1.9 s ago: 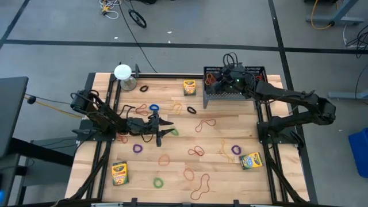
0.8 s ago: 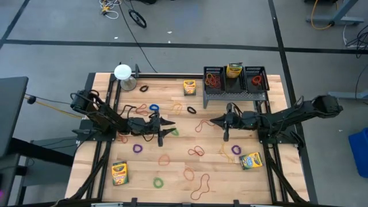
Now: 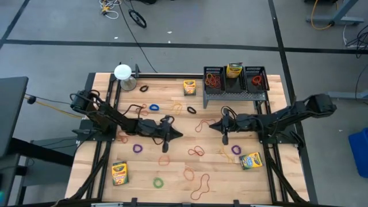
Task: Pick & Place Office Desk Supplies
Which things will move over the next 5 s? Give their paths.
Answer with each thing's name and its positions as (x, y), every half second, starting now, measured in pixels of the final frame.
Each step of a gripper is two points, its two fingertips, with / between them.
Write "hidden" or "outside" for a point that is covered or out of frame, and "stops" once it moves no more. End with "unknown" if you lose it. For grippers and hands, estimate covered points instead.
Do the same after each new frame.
robot's left gripper: (183, 136)/(183, 136) (183, 134)/(184, 137) (181, 134)/(181, 137) (179, 135)/(179, 138) (180, 136)/(181, 140) (175, 133)/(176, 138) (176, 134)/(176, 134) (185, 134)/(185, 135) (186, 137)/(186, 137) (186, 137)/(186, 137) (185, 133)/(185, 138)
robot's right gripper: (209, 127)/(209, 126) (207, 127)/(207, 127) (207, 127)/(207, 127) (207, 127)/(207, 127) (207, 127)/(207, 127) (207, 127)/(207, 127) (207, 128)/(207, 127) (206, 138)/(206, 135) (193, 143)/(192, 135) (187, 139)/(186, 134) (191, 134)/(191, 133)

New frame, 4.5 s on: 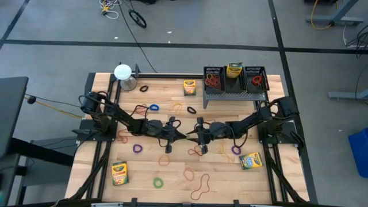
green hair tie: (187, 136) (192, 132) (216, 116) (239, 86) hidden hidden hidden (252, 77) stops
robot's left gripper: (186, 137)/(186, 137) (185, 133)/(185, 138) (183, 131)/(183, 135) (176, 124)/(176, 128) stops
robot's right gripper: (187, 139)/(186, 134) (191, 134)/(191, 133) (217, 115)/(218, 115) (246, 81)/(246, 81) (260, 71)/(260, 71) (256, 73)/(260, 72) (255, 81)/(260, 77) (237, 101)/(237, 101) (227, 132)/(227, 131) (225, 149)/(225, 143) (226, 156)/(228, 149)

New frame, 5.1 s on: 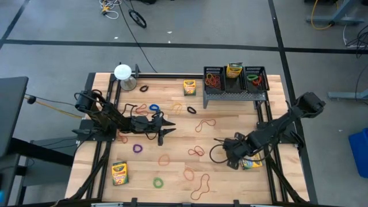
yellow rubber band: (226, 152) hidden hidden hidden hidden (208, 82) (209, 81) (210, 81) stops
robot's right gripper: (227, 157)/(229, 150) (226, 158)/(228, 151) (225, 154)/(225, 154) (216, 148)/(216, 148) (205, 113)/(205, 113) (215, 75)/(215, 75) (214, 78)/(215, 76) (218, 80)/(220, 78) (202, 99)/(202, 99) (197, 126)/(197, 125) (201, 135)/(201, 134)

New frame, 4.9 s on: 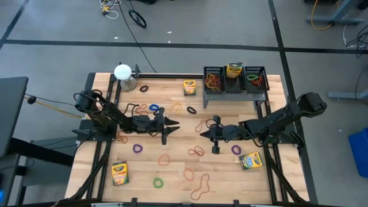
purple hair tie: (137, 148) (137, 148) (137, 148) (137, 148) (137, 148) hidden hidden hidden (180, 150) (188, 150) (190, 145)
robot's left gripper: (179, 123)/(180, 127) (182, 131)/(182, 135) (169, 152)/(169, 154) (141, 159)/(143, 165) (140, 156)/(142, 162) (138, 151)/(140, 160) (136, 148)/(138, 154) (155, 153)/(155, 154) (182, 151)/(182, 151) (189, 152)/(189, 152) (187, 144)/(187, 148)
robot's right gripper: (200, 135)/(200, 134) (201, 134)/(201, 134) (201, 134)/(201, 134) (201, 134)/(201, 134) (201, 134)/(201, 134) (201, 134)/(201, 134) (201, 134)/(201, 134) (200, 133)/(200, 133) (196, 146)/(196, 140) (189, 150)/(188, 144) (189, 147)/(189, 146)

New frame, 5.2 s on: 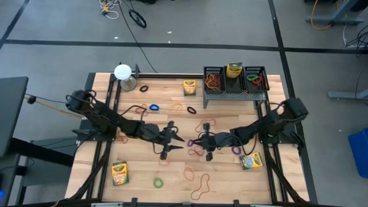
purple hair tie: (191, 143) (234, 103) hidden hidden hidden (253, 85) stops
robot's left gripper: (184, 140)/(183, 147) (172, 115)/(173, 119) (174, 115)/(175, 119) (174, 116)/(175, 119) (174, 116)/(174, 120) (179, 123)/(180, 126) (178, 145)/(178, 147) (173, 149)/(173, 151) (176, 141)/(176, 143) (177, 138)/(178, 140) (177, 138)/(178, 140)
robot's right gripper: (192, 142)/(192, 142) (229, 105)/(229, 104) (258, 78)/(259, 77) (258, 79)/(262, 77) (251, 84)/(253, 83) (223, 115)/(223, 115) (214, 145)/(214, 145) (196, 168)/(195, 164) (191, 164)/(190, 159) (195, 152)/(196, 144) (196, 153)/(196, 150)

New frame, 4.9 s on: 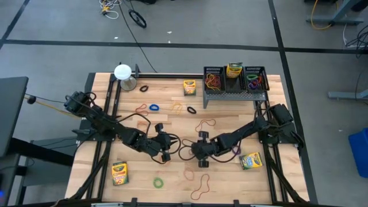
red rubber band: (196, 151) hidden (215, 119) (214, 98) (213, 81) stops
robot's left gripper: (177, 138)/(178, 140) (178, 138)/(178, 141) (178, 138)/(179, 141) (179, 138)/(179, 141) (179, 138)/(179, 141) (179, 138)/(179, 141) (179, 138)/(179, 141) (179, 138)/(180, 141) (180, 138)/(180, 141) (181, 137)/(182, 139) (174, 147)/(174, 149)
robot's right gripper: (196, 153)/(196, 148) (200, 151)/(200, 151) (211, 120)/(211, 119) (218, 80)/(218, 80) (215, 78)/(216, 77) (214, 79)/(219, 74) (221, 91)/(223, 88) (217, 122)/(217, 122) (217, 142)/(217, 142) (215, 143)/(215, 143) (213, 139)/(213, 138)

